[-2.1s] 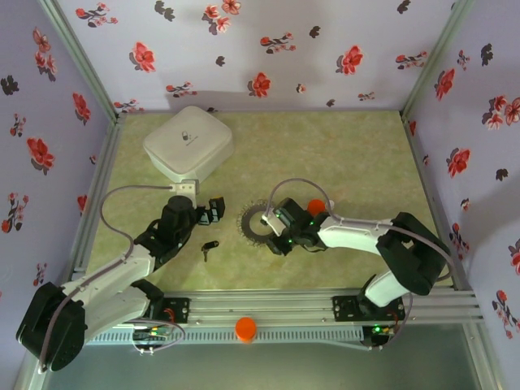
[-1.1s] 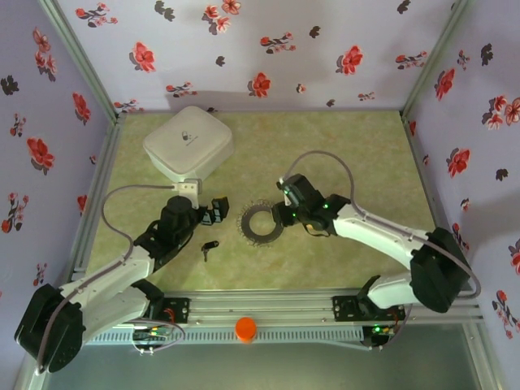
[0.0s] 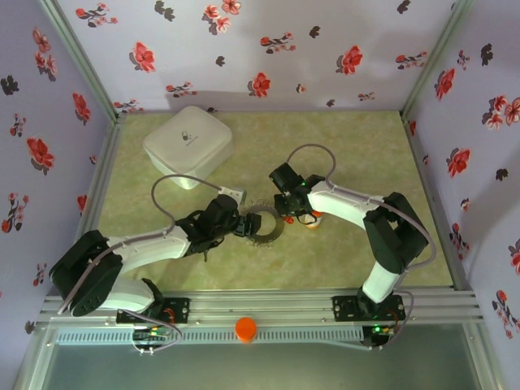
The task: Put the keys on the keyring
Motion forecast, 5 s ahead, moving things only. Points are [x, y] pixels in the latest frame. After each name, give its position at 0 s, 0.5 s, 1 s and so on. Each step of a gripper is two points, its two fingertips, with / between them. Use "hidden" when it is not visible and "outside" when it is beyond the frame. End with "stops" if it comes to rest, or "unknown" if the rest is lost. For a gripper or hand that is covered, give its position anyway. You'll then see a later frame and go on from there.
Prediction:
robot's left gripper: [238, 213]/[258, 218] [241, 210]/[261, 215] [237, 209]/[258, 214] [224, 205]/[246, 207] [220, 206]/[242, 207] [219, 206]/[240, 207] stops
robot's right gripper: [284, 210]/[290, 209] [282, 207]/[287, 206] [289, 208]/[294, 207] [268, 224]/[274, 223] [268, 245]/[272, 245] [263, 245]/[266, 247] [265, 245]/[268, 247] [264, 244]/[267, 246] [265, 243]/[267, 245] stops

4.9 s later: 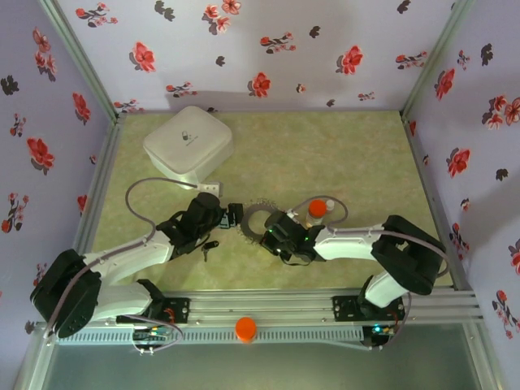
metal ring disc with keyrings: [262, 223] [262, 222] [266, 228] [255, 236] [256, 239] [258, 242] [263, 243] [258, 241] [262, 242] stops
robot's left gripper: [216, 205]/[239, 206] [213, 198]/[236, 202] [217, 191]/[239, 205] [249, 206]/[256, 222] [257, 223]/[259, 233] [259, 227]/[260, 234] [260, 230]/[260, 233] [260, 232]/[260, 232] [261, 232]/[261, 232] [260, 230]/[260, 230] [260, 235]/[260, 235]
robot's right gripper: [265, 242]/[265, 242] [273, 221]/[273, 221] [277, 216]/[277, 216] [265, 222]/[265, 222] [263, 226]/[263, 226] [261, 228]/[261, 228] [260, 230]/[260, 230] [269, 233]/[271, 220] [267, 235]/[269, 224] [269, 240]/[270, 232] [268, 235]/[270, 228]

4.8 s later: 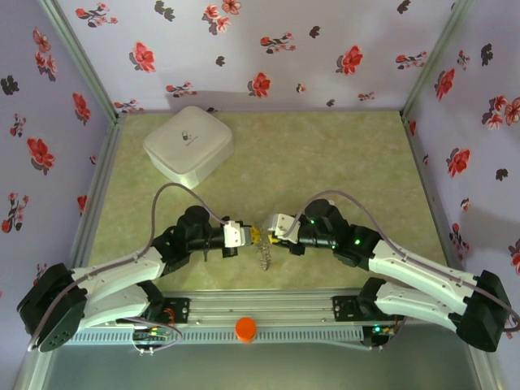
metal ring disc with keyrings: [264, 246] [259, 245] [262, 246] [264, 246] [259, 246] [258, 243] [232, 225] [206, 207] [185, 198] [172, 201] [167, 202]
robot's left gripper: [260, 235]/[260, 235] [260, 234]/[260, 234] [260, 234]/[260, 234] [260, 232]/[260, 236] [260, 233]/[260, 237] [258, 232]/[258, 232] [245, 210]/[245, 210] [209, 188]/[209, 188] [173, 186]/[173, 186] [159, 188]/[159, 188] [157, 189]/[157, 189]
robot's right gripper: [270, 236]/[272, 229] [266, 238]/[267, 231] [263, 233]/[263, 233] [265, 236]/[265, 235] [263, 237]/[263, 237] [269, 237]/[272, 222] [274, 222]/[283, 208] [260, 232]/[267, 220] [220, 256]/[222, 243] [197, 243]/[202, 237] [201, 248]/[207, 243]

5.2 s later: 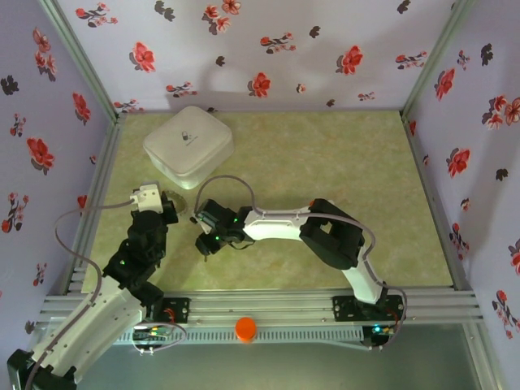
metal ring disc with keyrings: [167, 202] [168, 202] [169, 202] [172, 203] [191, 203] [188, 205] [187, 206] [189, 206] [192, 207] [207, 212] [222, 217]
key with black tag: [209, 249] [209, 250] [209, 252] [222, 249] [251, 247] [248, 249] [247, 250] [247, 250] [247, 250] [252, 241] [256, 232]
robot's left gripper: [157, 189]/[157, 189] [157, 190]/[157, 190] [157, 190]/[157, 190] [161, 190]/[161, 190] [176, 190]/[176, 190] [180, 191]/[180, 191] [180, 191]/[180, 191] [180, 191]/[180, 191] [180, 191]/[180, 191] [180, 191]/[180, 191] [193, 192]/[193, 192]
robot's right gripper: [202, 247]/[208, 243] [203, 245]/[205, 243] [203, 244]/[203, 244] [224, 244]/[224, 244] [256, 246]/[256, 246] [252, 245]/[252, 245] [251, 245]/[252, 245] [251, 245]/[252, 244] [251, 246]/[252, 245] [251, 246]/[251, 246] [254, 231]/[254, 231]

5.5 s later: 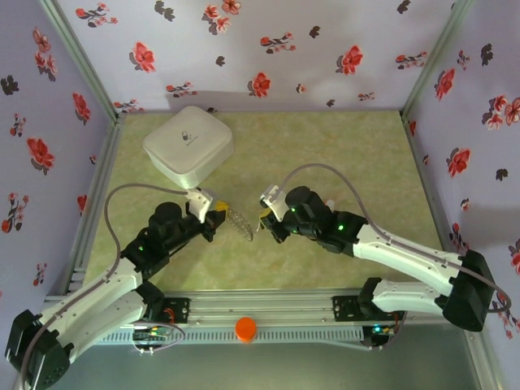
metal ring disc with keyrings: [237, 222] [240, 227] [243, 233] [248, 233] [248, 233] [245, 233] [246, 230] [246, 227] [247, 230] [247, 233] [247, 236]
key with black tag: [261, 223] [256, 218] [249, 219] [249, 219] [248, 221] [247, 220] [247, 217] [247, 217] [247, 219] [248, 221] [248, 224]
robot's left gripper: [228, 206]/[228, 206] [239, 212]/[239, 212] [243, 215]/[243, 215] [243, 216]/[243, 216] [243, 217]/[243, 217] [243, 216]/[243, 216] [242, 213]/[242, 213] [241, 211]/[241, 211] [240, 211]/[240, 211] [243, 213]/[243, 213] [246, 218]/[246, 218]
robot's right gripper: [263, 215]/[263, 215] [255, 210]/[255, 210] [248, 212]/[248, 211] [247, 213]/[247, 213] [247, 214]/[247, 214] [247, 213]/[247, 212] [246, 208]/[246, 208] [247, 206]/[247, 205] [245, 208]/[245, 208] [249, 212]/[252, 210] [262, 215]/[269, 205]

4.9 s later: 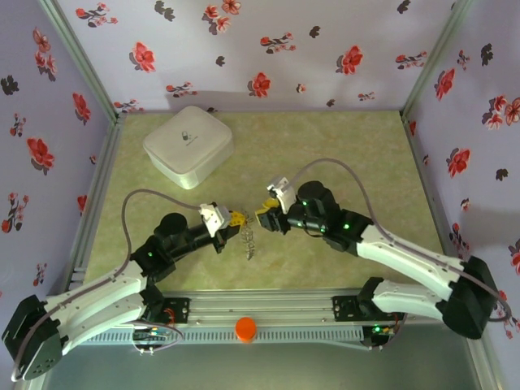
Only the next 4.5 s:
metal ring disc with keyrings: [247, 236] [249, 237] [251, 238] [252, 241] [253, 244] [256, 245] [258, 245] [260, 247] [260, 249] [262, 253]
key with black tag: [248, 223] [250, 225] [252, 226] [254, 231] [256, 237] [258, 238] [259, 238] [260, 240] [261, 244] [262, 247]
robot's left gripper: [245, 218]/[245, 218] [248, 220]/[248, 220] [251, 223]/[251, 223] [252, 226]/[252, 226] [255, 229]/[255, 229] [257, 231]/[257, 231] [258, 232]/[258, 232] [256, 229]/[258, 238] [259, 238]/[259, 240] [258, 240]/[258, 240]
robot's right gripper: [257, 213]/[264, 205] [262, 231]/[267, 218] [257, 231]/[259, 225] [260, 230]/[260, 230] [262, 236]/[264, 228] [262, 237]/[264, 229] [259, 231]/[260, 229] [261, 235]/[261, 234] [263, 238]/[263, 238] [265, 242]/[266, 231]

